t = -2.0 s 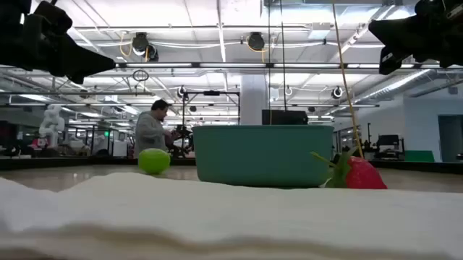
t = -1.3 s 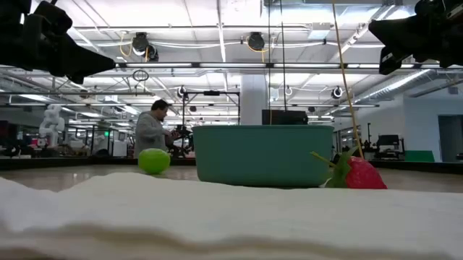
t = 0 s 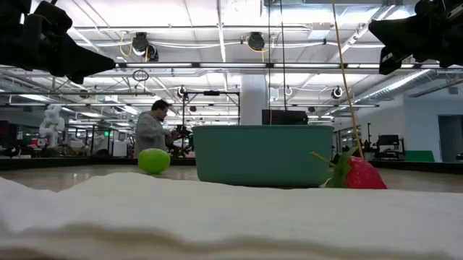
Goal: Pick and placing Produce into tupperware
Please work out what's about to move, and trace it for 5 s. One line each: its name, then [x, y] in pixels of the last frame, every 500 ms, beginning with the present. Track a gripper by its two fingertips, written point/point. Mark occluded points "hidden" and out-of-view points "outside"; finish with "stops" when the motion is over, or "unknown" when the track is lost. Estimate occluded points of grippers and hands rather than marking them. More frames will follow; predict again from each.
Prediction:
robot's left gripper: [115, 65]/[113, 63] [115, 65]/[113, 63] [116, 60]/[114, 57] [116, 55]/[114, 52] [116, 57]/[114, 54] [116, 59]/[114, 56] [116, 59]/[114, 56] [117, 46]/[116, 43] [130, 19]/[129, 15] [163, 28]/[163, 24] [184, 34]/[185, 30]

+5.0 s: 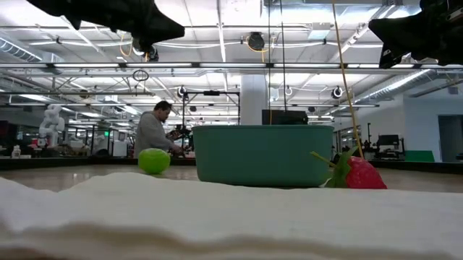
robot's left gripper: [184, 34]/[185, 30] [200, 35]/[199, 31] [199, 30]/[195, 26] [194, 55]/[192, 52] [182, 51]/[180, 48] [183, 68]/[180, 65] [175, 78]/[170, 76] [175, 77]/[170, 75] [175, 76]/[171, 74] [176, 75]/[170, 72] [180, 78]/[166, 69]

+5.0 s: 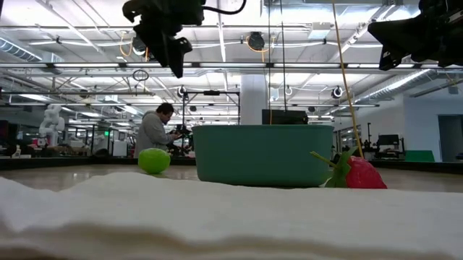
robot's left gripper: [180, 78]/[166, 69] [186, 82]/[169, 73] [179, 111]/[159, 103] [176, 126]/[154, 118] [174, 141]/[152, 137] [171, 152]/[150, 152] [169, 161]/[147, 163] [170, 163]/[148, 166] [169, 174]/[147, 178] [169, 175]/[148, 178] [166, 175]/[152, 178]
robot's right gripper: [370, 35]/[370, 35] [370, 35]/[370, 35] [370, 35]/[370, 35] [370, 35]/[370, 35] [370, 36]/[370, 36] [370, 36]/[370, 36] [370, 36]/[370, 36] [370, 36]/[370, 36] [366, 42]/[366, 42] stops

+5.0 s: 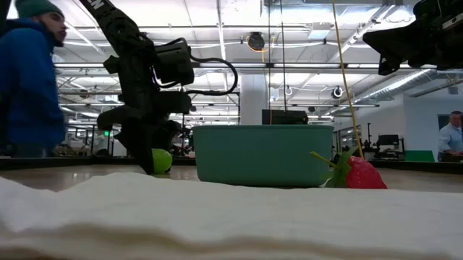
green lime: [157, 161] [163, 152] [171, 128] [183, 100] [186, 83] [184, 75] [183, 73] [188, 69] [204, 66] [219, 63] [233, 62]
robot's left gripper: [166, 175]/[152, 178] [175, 163]/[160, 164] [181, 141]/[167, 140] [195, 111]/[182, 108] [198, 95]/[185, 91] [193, 88]/[182, 84] [192, 86]/[182, 81] [196, 82]/[187, 76] [213, 70]/[206, 62] [230, 68]/[223, 56] [246, 79]/[239, 65]

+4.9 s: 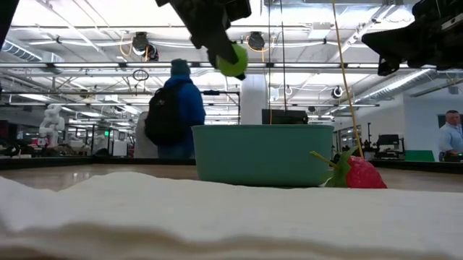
green lime: [231, 61] [237, 69] [243, 78] [244, 99] [244, 116] [243, 118] [242, 116] [240, 142] hidden hidden hidden
teal plastic container: [263, 155] [263, 155] [263, 155] [263, 155] [263, 155] [263, 155] [263, 155] [263, 155] [248, 154] [240, 154] [241, 154]
robot's left gripper: [244, 77]/[238, 63] [251, 103]/[240, 84] [259, 103]/[244, 89] [264, 109]/[246, 94] [261, 135]/[241, 127] [260, 134]/[236, 127] [260, 132]/[234, 124] [259, 156]/[234, 151] [255, 163]/[230, 161] [260, 162]/[236, 161] [262, 163]/[231, 161]

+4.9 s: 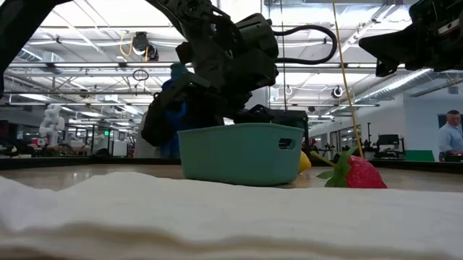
robot's left gripper: [261, 163]/[231, 161] [263, 163]/[233, 163] [263, 155]/[236, 155] [276, 121]/[251, 116] [265, 117]/[259, 117] [261, 131]/[261, 131] [259, 130]/[259, 130] [250, 142]/[250, 142] [244, 146]/[244, 146] [233, 160]/[233, 160] [230, 165]/[230, 165]

